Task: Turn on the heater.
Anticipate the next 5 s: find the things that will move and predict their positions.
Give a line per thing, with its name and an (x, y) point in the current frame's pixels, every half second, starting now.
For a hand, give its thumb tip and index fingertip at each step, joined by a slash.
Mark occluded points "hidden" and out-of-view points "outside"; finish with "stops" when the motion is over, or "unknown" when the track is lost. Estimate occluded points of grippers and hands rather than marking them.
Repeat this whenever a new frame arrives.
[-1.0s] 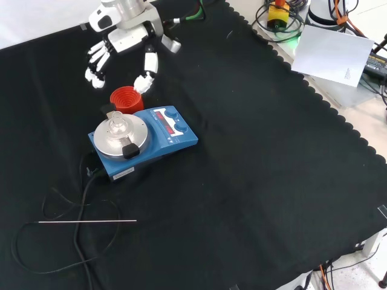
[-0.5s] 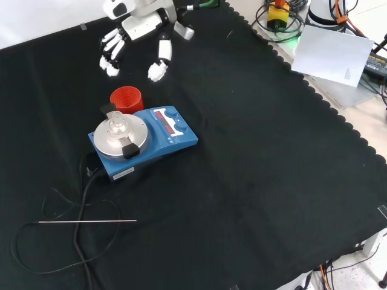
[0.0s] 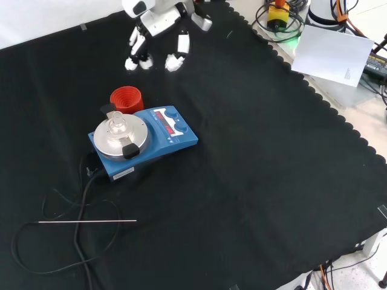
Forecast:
white five-fingered robot hand: (170, 68)/(130, 66) (188, 68)/(152, 72) (198, 69)/(168, 84) (204, 77)/(177, 97) (207, 84)/(181, 105) (206, 92)/(181, 114) (206, 95)/(181, 118) (205, 97)/(180, 120) stops

